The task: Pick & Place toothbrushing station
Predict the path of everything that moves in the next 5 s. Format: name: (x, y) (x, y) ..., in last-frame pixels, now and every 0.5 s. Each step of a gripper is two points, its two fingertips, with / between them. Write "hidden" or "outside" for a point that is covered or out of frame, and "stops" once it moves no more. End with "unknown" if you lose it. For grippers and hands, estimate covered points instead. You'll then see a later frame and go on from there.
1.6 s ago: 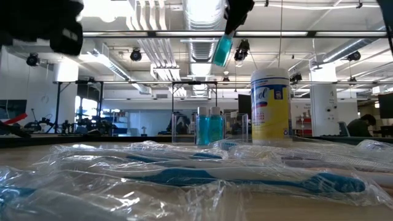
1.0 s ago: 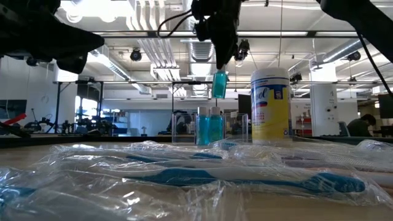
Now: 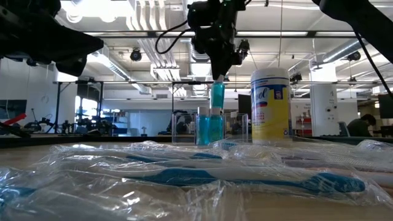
small blue mouthwash bottle: (217, 92) (216, 94) (214, 96) (212, 98) (214, 95) (216, 94) (217, 95) (217, 98) (219, 110) (216, 120) (212, 126)
robot's left gripper: (99, 41)/(98, 40) (99, 41)/(98, 40) (99, 42)/(98, 40) (99, 46)/(97, 45) (98, 50)/(97, 49) (96, 64)/(95, 64) (96, 66)/(94, 65) stops
robot's right gripper: (215, 80)/(218, 81) (213, 85)/(215, 87) (215, 91)/(218, 92) (211, 84)/(212, 86) (215, 82)/(215, 83) (218, 80)/(214, 80) (217, 79)/(211, 79) (221, 86)/(215, 86) (221, 98)/(216, 98) (219, 107)/(213, 106) (217, 105)/(208, 104)

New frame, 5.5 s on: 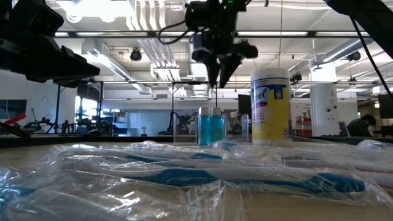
robot's left gripper: (95, 68)/(93, 67) (99, 38)/(97, 37) (115, 7)/(114, 7) (120, 28)/(120, 28) (123, 42)/(123, 42) (128, 79)/(128, 79) (151, 95)/(151, 95) (154, 114)/(154, 114) (151, 120)/(151, 120) (158, 117)/(158, 117) (158, 123)/(159, 123)
robot's right gripper: (220, 87)/(212, 86) (224, 11)/(220, 14) outside (270, 19)/(270, 19) (264, 53)/(264, 53) (258, 94)/(258, 94) (258, 103)/(258, 103) (247, 119)/(248, 119) (259, 118)/(259, 118) (258, 125)/(258, 125) (249, 126)/(249, 125)

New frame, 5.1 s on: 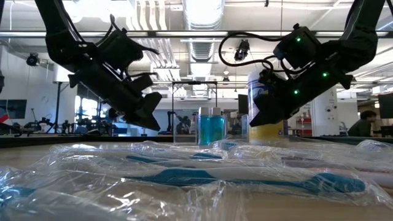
small blue mouthwash bottle: (212, 126) (211, 126) (209, 126) (202, 126) stops
small blue mouthwash bottle: (204, 126) (203, 126) (202, 126) (194, 126) stops
small blue mouthwash bottle: (216, 126) (215, 126) (214, 126) (207, 126) stops
clear plastic organizer: (211, 130) (209, 130) (209, 130) (201, 130) stops
robot's left gripper: (158, 125)/(158, 125) (164, 130)/(164, 130) (167, 127)/(168, 127) (164, 129)/(164, 129) (166, 130)/(166, 130) (166, 130)/(166, 130) (164, 124)/(164, 124) (144, 80)/(144, 80) (104, 43)/(104, 43) (96, 50)/(96, 50) (96, 48)/(96, 48)
robot's right gripper: (250, 126)/(250, 126) (246, 123)/(246, 123) (244, 134)/(244, 134) (237, 139)/(237, 139) (238, 138)/(238, 138) (238, 138)/(238, 138) (245, 133)/(245, 133) (251, 79)/(251, 79) outside outside (331, 50)/(331, 50)

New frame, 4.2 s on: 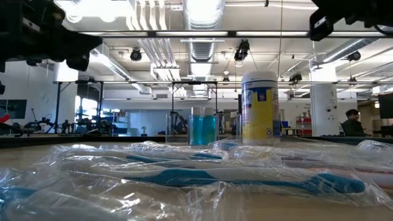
wrapped purple toothbrush: (384, 150) (384, 150) (384, 150) (384, 150) (385, 150) (383, 150) (370, 135) (339, 75) (281, 28) (264, 36) (242, 31)
robot's left gripper: (99, 46)/(99, 46) (97, 50)/(96, 50) (97, 49)/(96, 48) (94, 50)/(94, 49) (93, 53)/(92, 53) (93, 53)/(93, 53) (93, 55)/(92, 54) (94, 51)/(93, 51) (95, 47)/(95, 47) (102, 48)/(102, 48) (142, 32)/(138, 27)
robot's right gripper: outside (315, 24)/(315, 24) (359, 53)/(359, 53) outside outside outside outside (321, 49)/(321, 49) (275, 25)/(275, 25) (267, 34)/(267, 34) (240, 26)/(240, 26)

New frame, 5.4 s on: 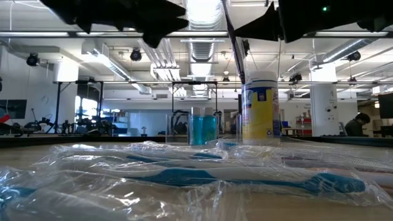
wrapped purple toothbrush: (233, 36) (233, 39) (233, 40) (233, 41) (225, 42) (224, 63) (228, 96) (231, 107) (231, 107) (231, 108) (226, 111)
robot's left gripper: (186, 22)/(183, 13) (217, 26)/(217, 17) (225, 23)/(225, 17) (225, 21)/(225, 20) (217, 18)/(217, 18) (218, 49)/(218, 49) (226, 84)/(226, 84) (229, 90)/(230, 89) (226, 89)/(230, 88) (224, 82)/(229, 80) (207, 50)/(211, 47)
robot's right gripper: (234, 34)/(234, 34) (233, 38)/(234, 38) (234, 40)/(234, 40) (234, 40)/(234, 40) (243, 30)/(247, 32) (249, 21)/(250, 23) (249, 22)/(250, 24) (250, 25)/(251, 26) (250, 26)/(251, 27) (250, 30)/(251, 31) (250, 33)/(252, 33)

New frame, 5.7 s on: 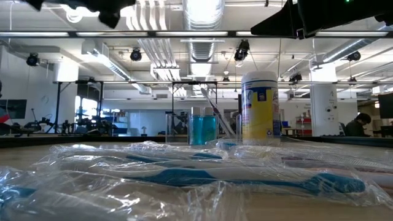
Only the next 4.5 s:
wrapped dark gray toothbrush: (347, 165) (347, 165) (347, 165) (347, 165) (342, 158) (320, 121) (297, 84) (280, 38) (282, 3) (300, 5)
robot's left gripper: outside (98, 33)/(98, 33) (95, 47)/(95, 46) (95, 47)/(95, 46) (93, 49)/(93, 48) (93, 49)/(92, 48) (93, 49)/(92, 48) (93, 50)/(91, 49) stops
robot's right gripper: (250, 32)/(251, 33) (246, 22)/(247, 24) (276, 37)/(275, 43) (300, 106)/(300, 110) (296, 157)/(296, 157) (301, 174)/(300, 172) (303, 154)/(302, 153) outside outside outside

